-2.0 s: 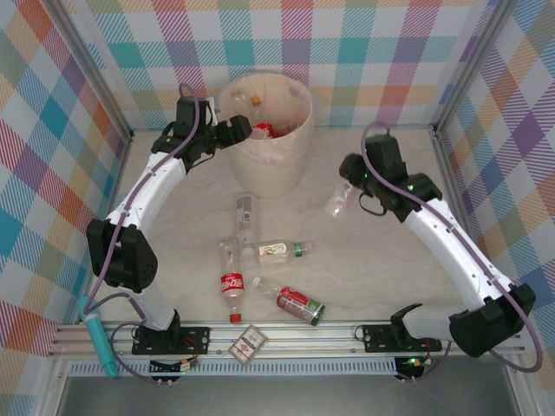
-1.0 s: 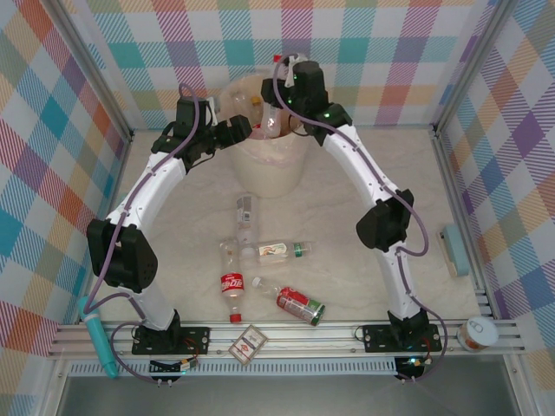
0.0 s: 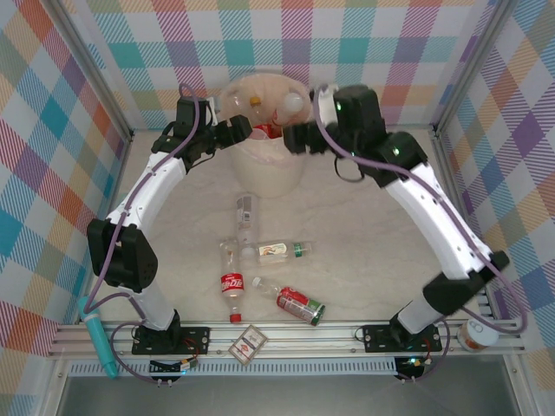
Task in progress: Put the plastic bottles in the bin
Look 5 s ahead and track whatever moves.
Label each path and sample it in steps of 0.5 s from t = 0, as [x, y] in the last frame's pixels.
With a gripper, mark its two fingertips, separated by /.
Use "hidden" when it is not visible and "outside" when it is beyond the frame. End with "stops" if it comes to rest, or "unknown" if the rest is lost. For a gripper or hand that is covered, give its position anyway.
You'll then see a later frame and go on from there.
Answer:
bottle with red and green label: [291, 301] [291, 301] [292, 300] [296, 297] [289, 207] [283, 116] [271, 94] [271, 113] [273, 120] stops
robot's left gripper: [225, 137]/[247, 128] [224, 136]/[246, 127] [224, 136]/[245, 126] [224, 136]/[245, 126] [224, 136]/[245, 126] [224, 136]/[245, 126] [224, 137]/[245, 126] [212, 134]/[240, 125] [162, 144]/[197, 137] [203, 254]/[229, 245] [219, 281]/[238, 273]
robot's right gripper: [288, 132]/[317, 123] [274, 278]/[296, 254] [280, 308]/[300, 285] [288, 305]/[302, 290] [309, 240]/[326, 232] [287, 108]/[306, 102] [261, 101]/[279, 94] [249, 114]/[276, 103] [256, 97]/[288, 88] [302, 125]/[337, 121] [325, 152]/[358, 154]

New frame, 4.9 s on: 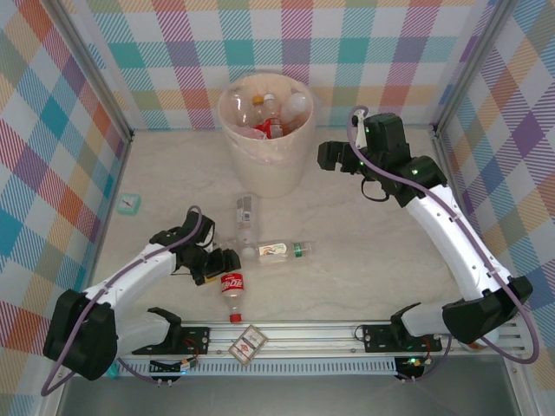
Coca-Cola bottle: [232, 279] [226, 275] [184, 166] [225, 77] [251, 81] [268, 105] stops
bottle with cream label and green band: [284, 251] [284, 251] [284, 251] [284, 251] [284, 251] [284, 251] [284, 251] [282, 252] [280, 254] [288, 241] [290, 192]
robot's left gripper: [217, 277]/[237, 269] [220, 273]/[234, 267] [176, 166]/[192, 161] [212, 64]/[226, 60] [259, 82]/[271, 81] [258, 102]/[283, 103] [237, 91]/[268, 91] [187, 150]/[219, 143] [202, 224]/[227, 212] [217, 230]/[240, 218] [234, 234]/[258, 225]
robot's right gripper: [324, 152]/[357, 153] [328, 155]/[361, 157] [330, 159]/[362, 162] [320, 162]/[348, 167] [323, 188]/[351, 195] [303, 244]/[329, 259] [293, 242]/[315, 261] [290, 235]/[307, 249] [288, 236]/[299, 244] [293, 224]/[303, 229] [315, 147]/[327, 150]

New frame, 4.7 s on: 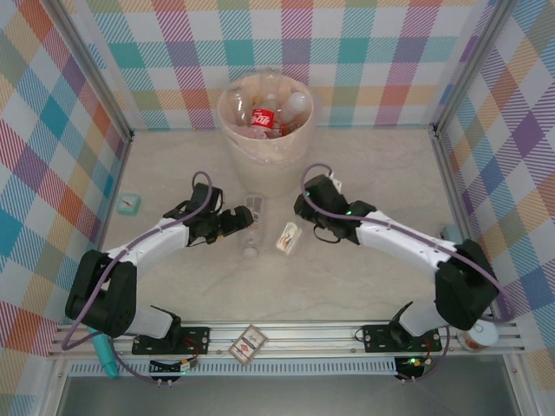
Coca-Cola bottle: [265, 107] [264, 107] [263, 107] [256, 114] [263, 120] stops
bottle with cream label and green band: [293, 231] [289, 166] [284, 100] [280, 123] stops
clear bottle with white cap: [251, 224] [247, 225] [242, 225] [237, 218] [231, 189] [228, 128] [254, 113] [256, 114] [272, 87] [263, 87] [251, 106]
robot's left gripper: [225, 232]/[249, 221] [236, 236]/[259, 228] [235, 236]/[252, 230] [231, 230]/[248, 224] [222, 205]/[240, 201] [213, 135]/[234, 134] [246, 124]/[263, 127] [251, 127]/[267, 129] [223, 139]/[250, 136] [223, 175]/[246, 162] [217, 172]/[239, 158]
robot's right gripper: [302, 203]/[312, 208] [318, 100]/[331, 103] [290, 65]/[303, 66] [278, 95]/[290, 96] [267, 104]/[294, 105] [269, 94]/[297, 94] [253, 100]/[277, 100] [249, 95]/[271, 98] [268, 65]/[284, 67] [256, 68]/[273, 66] [238, 97]/[268, 87]

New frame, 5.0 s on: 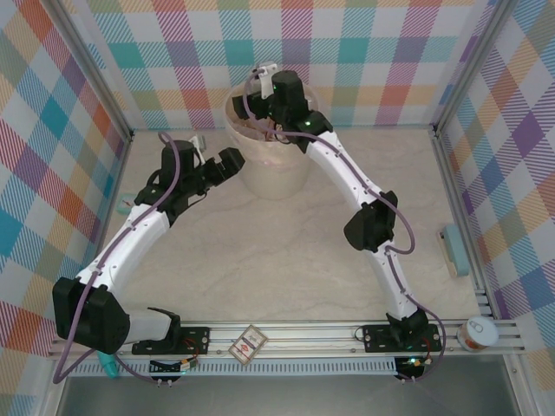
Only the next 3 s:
robot's left gripper: [218, 172]/[240, 158] [211, 170]/[233, 155] [212, 170]/[233, 156] [183, 172]/[211, 159] [152, 209]/[183, 198] [162, 208]/[191, 201] [168, 207]/[198, 201]
robot's right gripper: [238, 97]/[267, 87] [256, 58]/[280, 52] [258, 83]/[272, 81] [261, 88]/[288, 82] [355, 169]/[387, 167] [354, 206]/[383, 203] [358, 201]/[388, 198]

